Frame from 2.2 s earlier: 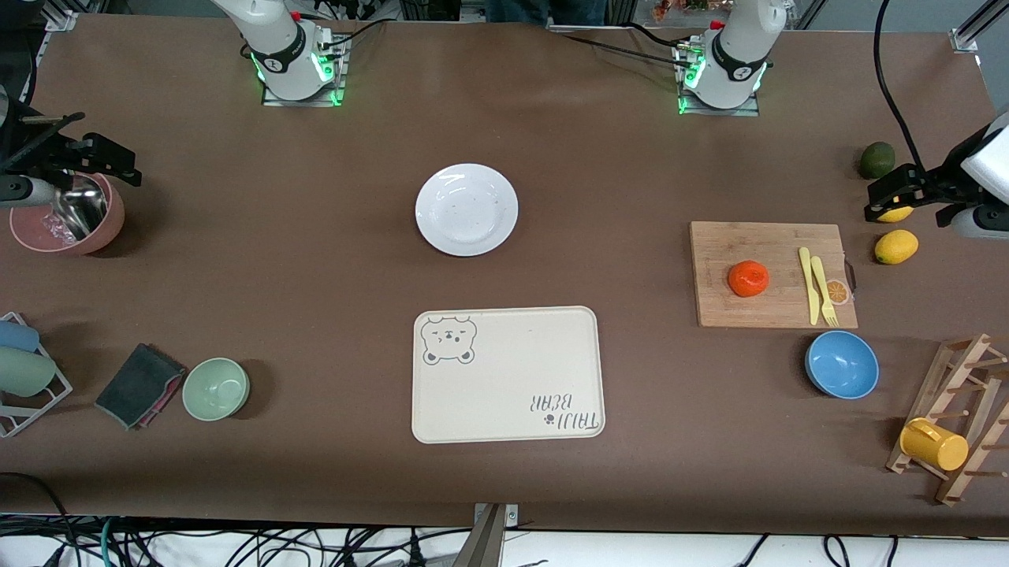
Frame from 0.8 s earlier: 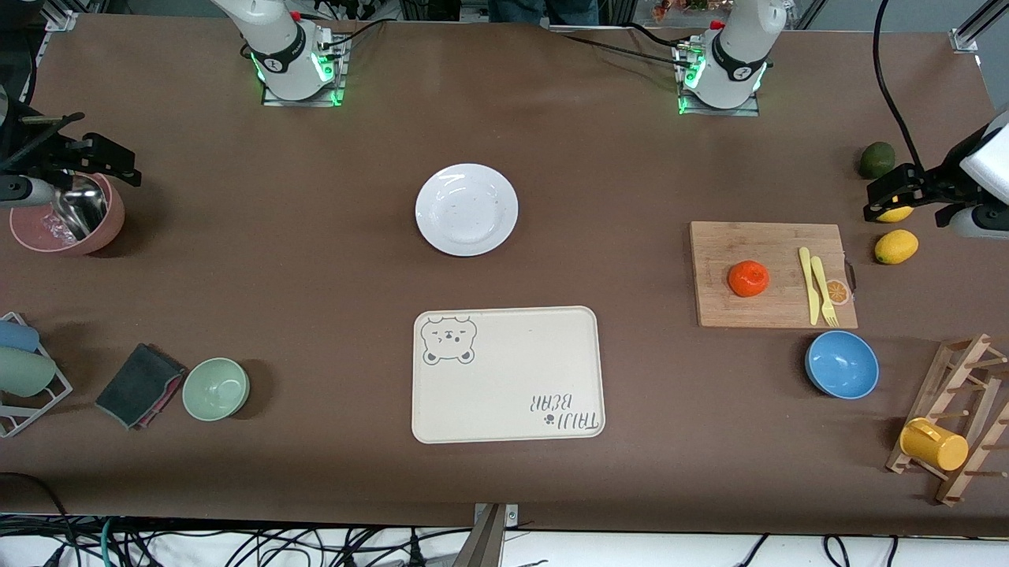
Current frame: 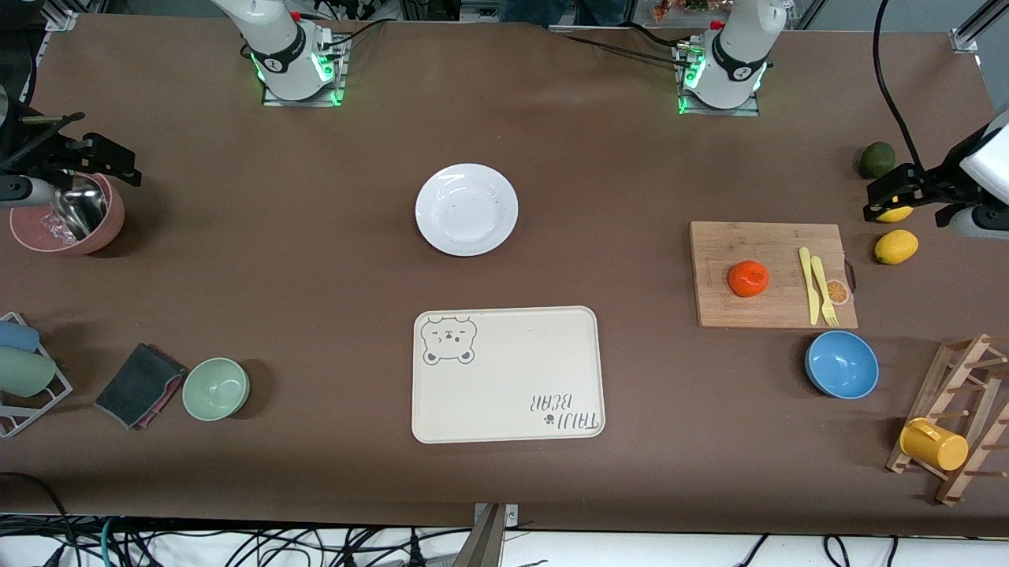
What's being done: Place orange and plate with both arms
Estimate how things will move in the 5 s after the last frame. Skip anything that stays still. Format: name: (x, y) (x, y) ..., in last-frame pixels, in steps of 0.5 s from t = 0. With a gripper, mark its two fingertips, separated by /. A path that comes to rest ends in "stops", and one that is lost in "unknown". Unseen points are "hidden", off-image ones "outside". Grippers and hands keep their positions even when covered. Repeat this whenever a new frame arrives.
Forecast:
robot's left gripper: (868, 214)/(935, 220) (868, 214)/(934, 220) (868, 214)/(934, 220) (868, 214)/(934, 220) (868, 214)/(934, 220) (865, 214)/(931, 220) (845, 227)/(908, 233) (784, 256)/(837, 264) (752, 270)/(797, 277) (741, 265)/(783, 272) (736, 267)/(777, 272)

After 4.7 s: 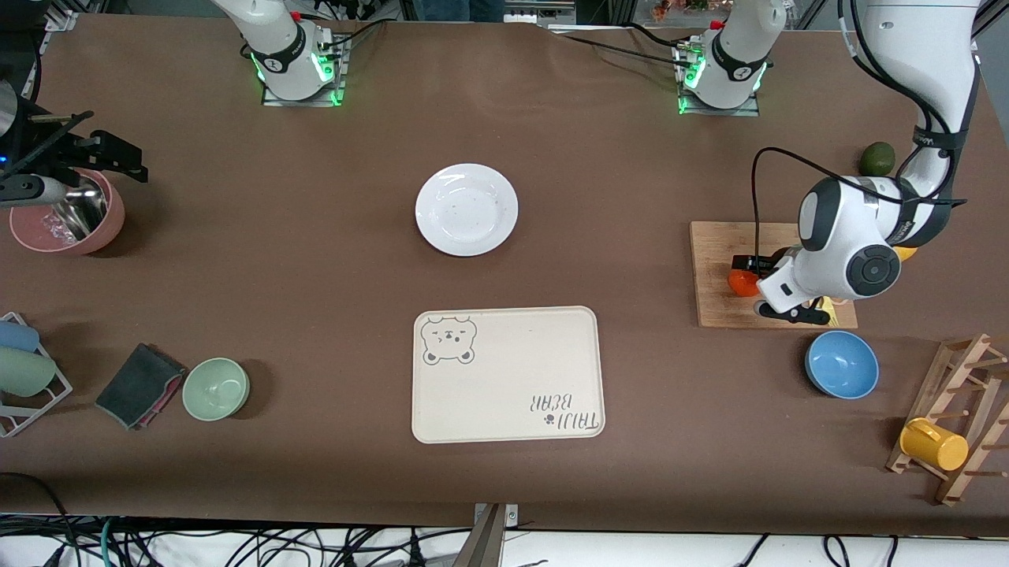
orange: (749, 279) (749, 279) (749, 279) (739, 286) (637, 253) (523, 215) (477, 198) (466, 210) stops
robot's left gripper: (739, 264)/(781, 270) (733, 269)/(774, 274) (731, 271)/(767, 275) (725, 276)/(756, 278) (628, 260)/(658, 260) (511, 214)/(539, 207) (460, 194)/(486, 181) (450, 210)/(473, 196) (441, 219)/(473, 201) (486, 236)/(523, 217) (617, 280)/(660, 268)
robot's right gripper: (81, 181)/(143, 176) (81, 181)/(143, 176) (81, 181)/(143, 176) (81, 180)/(143, 176) (82, 181)/(143, 176) (81, 181)/(142, 176) (81, 181)/(142, 176) (80, 179)/(141, 175) (81, 179)/(142, 174) (132, 153)/(186, 145) (271, 196)/(307, 184)

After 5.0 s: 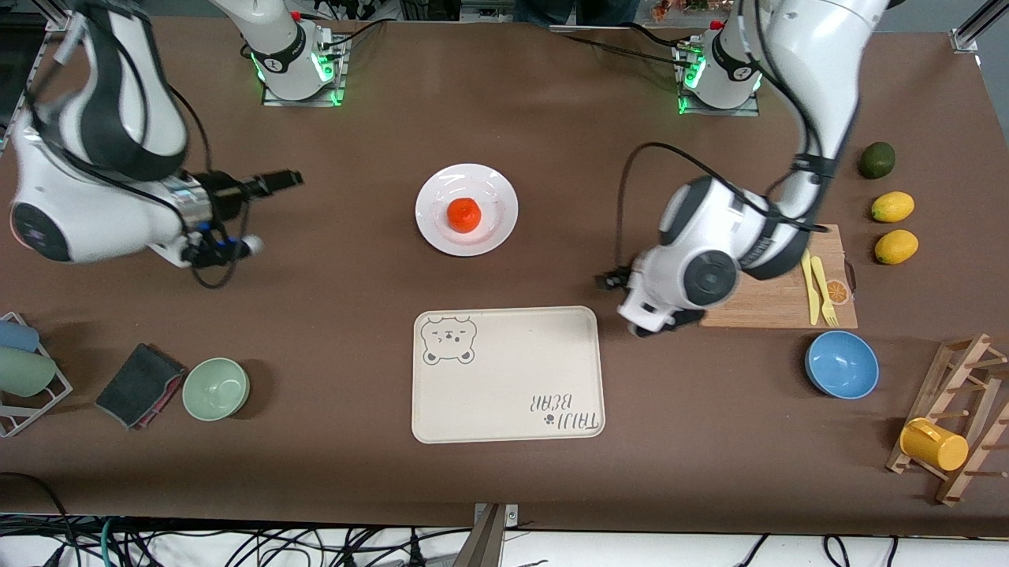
orange: (464, 214) (464, 214) (464, 214) (464, 214) (464, 214) (464, 214) (467, 217) (466, 246) (476, 323) (499, 385) (506, 387)
white plate: (467, 209) (467, 209) (467, 209) (467, 209) (467, 209) (467, 209) (470, 211) (471, 239) (481, 317) (507, 378) (513, 381)
robot's left gripper: (603, 275)/(646, 262) (718, 309)/(763, 301) (779, 299)/(827, 290) (805, 279)/(858, 273) (839, 257)/(897, 251) (855, 221)/(918, 216) (857, 215)/(922, 211) (861, 212)/(927, 214) (873, 211)/(940, 216) stops
robot's right gripper: (258, 187)/(295, 175) (370, 221)/(402, 210) (397, 224)/(419, 209) (409, 219)/(426, 203) (420, 217)/(437, 204) (430, 216)/(439, 210) (435, 215)/(436, 214) (430, 238)/(431, 237) (441, 315)/(441, 315) (475, 358)/(476, 358) (479, 358)/(484, 358)

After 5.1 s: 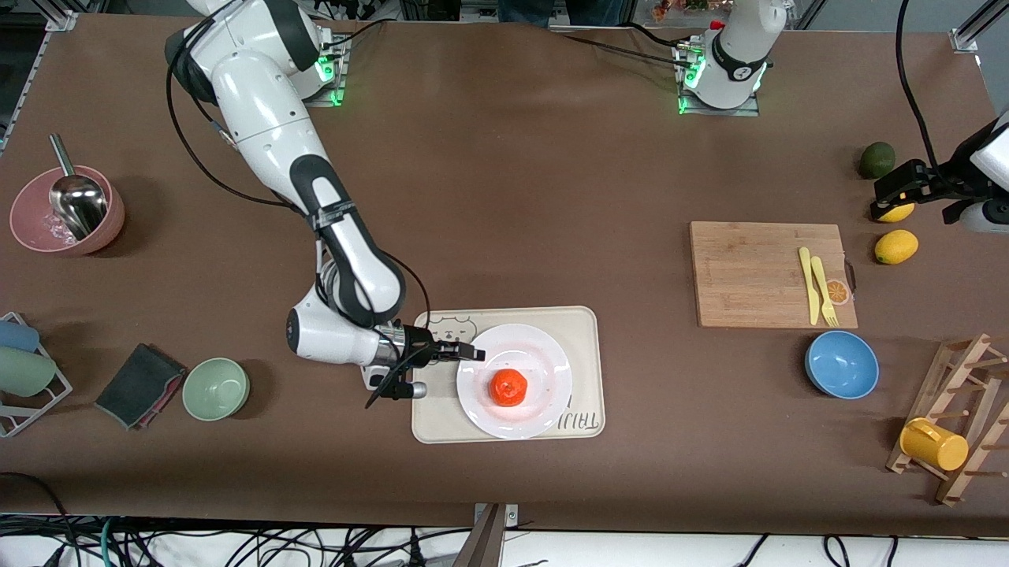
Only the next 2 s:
robot's right gripper: (474, 357)/(483, 356) (430, 343)/(464, 328) (311, 324)/(358, 311) (191, 262)/(250, 254) (93, 216)/(151, 214)

